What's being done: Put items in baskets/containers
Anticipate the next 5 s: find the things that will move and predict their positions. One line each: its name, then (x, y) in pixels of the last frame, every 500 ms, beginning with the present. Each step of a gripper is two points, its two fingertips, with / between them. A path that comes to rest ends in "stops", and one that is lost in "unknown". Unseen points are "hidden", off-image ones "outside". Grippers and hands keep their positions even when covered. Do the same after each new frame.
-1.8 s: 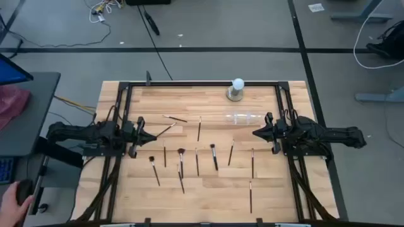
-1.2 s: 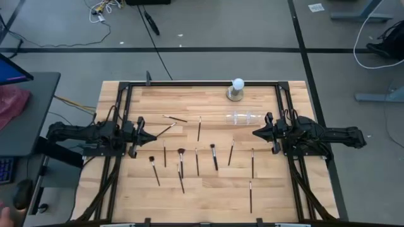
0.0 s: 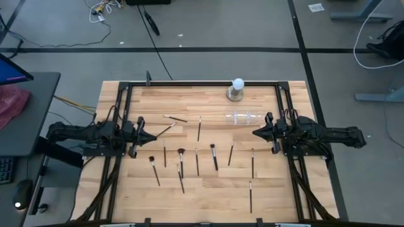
robot's right gripper: (253, 132)/(253, 132) (252, 126)/(252, 126) (240, 133)/(240, 133) (237, 146)/(238, 144) (226, 157)/(230, 148) (225, 151)/(233, 146) (227, 148)/(234, 145) (226, 153)/(230, 151) (223, 156)/(226, 154) (223, 157)/(227, 153) (223, 154)/(226, 150)

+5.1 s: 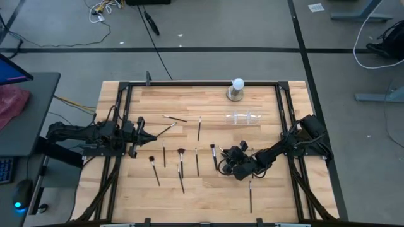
thin black makeup brush: (229, 156) (229, 154) (229, 153) (227, 153) (218, 159) (216, 160) (217, 160) (217, 160) (217, 160) (216, 161) (213, 160)
robot's left gripper: (156, 138)/(156, 138) (156, 138)/(156, 138) (156, 138)/(156, 138) (156, 138)/(156, 138) (156, 138)/(156, 138) (172, 152)/(171, 155) (203, 152)/(201, 162) (208, 150)/(207, 159) (209, 155)/(208, 158) (210, 159)/(210, 160) (208, 152)/(208, 153)
robot's right gripper: (224, 153)/(226, 150) (225, 151)/(225, 151) (226, 149)/(226, 149) (221, 149)/(222, 149) (210, 158)/(210, 158) (210, 158)/(210, 157) (210, 158)/(210, 157) (210, 159)/(210, 158) (210, 159)/(210, 159) (210, 161)/(210, 158) (216, 162)/(218, 153)

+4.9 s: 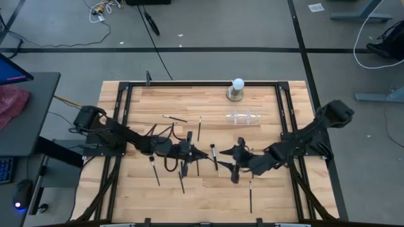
thin black makeup brush: (213, 161) (212, 157) (210, 154) (224, 135) (242, 112) (241, 112) stops
robot's left gripper: (208, 155)/(208, 156) (207, 152)/(207, 152) (207, 152)/(207, 153) (198, 149)/(198, 157) (198, 156)/(197, 162) stops
robot's right gripper: (217, 161)/(220, 152) (204, 159)/(207, 152) (206, 154)/(206, 153) (225, 135)/(226, 135) (241, 106)/(242, 106) (240, 108)/(240, 107) (237, 109)/(240, 109) (237, 109)/(241, 107) (227, 136)/(228, 136) (214, 175)/(214, 175) (211, 159)/(215, 153)

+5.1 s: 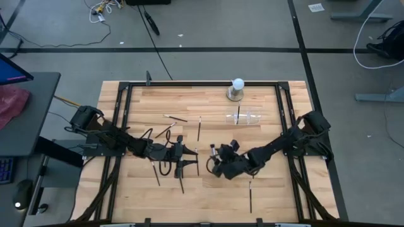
thick black makeup brush: (215, 157) (216, 157) (218, 157) (214, 166) (208, 177) (204, 184) (204, 183) (203, 183) (201, 179) (201, 174) (202, 168)
robot's left gripper: (198, 155)/(198, 161) (198, 155)/(198, 161) (198, 155)/(198, 161) (197, 159)/(197, 166) (195, 180)/(192, 187) (199, 179)/(196, 186) (198, 181)/(195, 188) (198, 183)/(196, 187) (198, 184)/(197, 185) (202, 168)/(202, 169) (203, 164)/(203, 165)
robot's right gripper: (210, 157)/(215, 150) (213, 156)/(217, 151) (217, 157)/(218, 156) (214, 169)/(215, 168) (202, 189)/(202, 188) (199, 187)/(199, 184) (199, 186)/(199, 184) (198, 184)/(198, 181) (198, 183)/(198, 179) (206, 174)/(208, 164) (200, 166)/(202, 160)

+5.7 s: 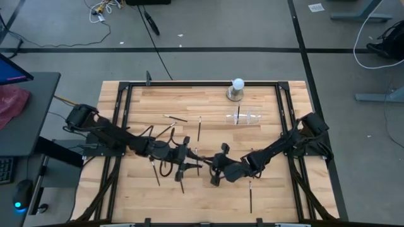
thick black makeup brush: (203, 160) (227, 137) (251, 114) (256, 111) stops
robot's left gripper: (203, 160)/(202, 166) (200, 156)/(198, 165) (202, 160)/(201, 168) (202, 159)/(201, 168) (202, 159)/(201, 168) (202, 159)/(201, 168) (202, 159)/(201, 168) (202, 160)/(201, 168) (201, 166)/(199, 174) (199, 171)/(197, 179) (200, 169)/(198, 177)
robot's right gripper: (204, 161)/(204, 160) (230, 141)/(231, 140) (254, 108)/(255, 107) (256, 107)/(257, 107) (256, 110)/(257, 110) (255, 110)/(259, 109) (250, 104)/(253, 102) (234, 139)/(234, 139) (242, 171)/(242, 171) (253, 160)/(258, 157) (247, 159)/(252, 156)

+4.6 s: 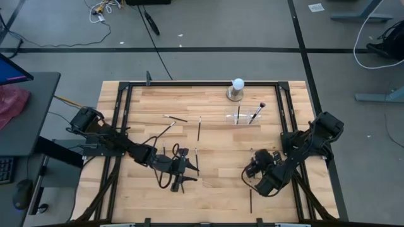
thin black makeup brush: (252, 163) (253, 163) (252, 163) (245, 165) (230, 172) (215, 178) (213, 176) (213, 176) (213, 175) (212, 167) (211, 160)
robot's left gripper: (199, 171)/(197, 179) (200, 169)/(198, 177) (199, 171)/(197, 179) (199, 171)/(197, 179) (200, 173)/(197, 182) (203, 172)/(200, 181) (205, 171)/(202, 180) (204, 172)/(203, 175) (205, 174)/(205, 174) (206, 164)/(206, 164) (208, 162)/(208, 163)
robot's right gripper: (251, 159)/(257, 156) (247, 159)/(251, 156) (247, 158)/(247, 158) (239, 162)/(239, 162) (222, 171)/(222, 171) (209, 178)/(209, 178) (206, 177)/(206, 177) (206, 176)/(206, 176) (206, 175)/(206, 174) (210, 173)/(212, 164) (205, 166)/(206, 161)

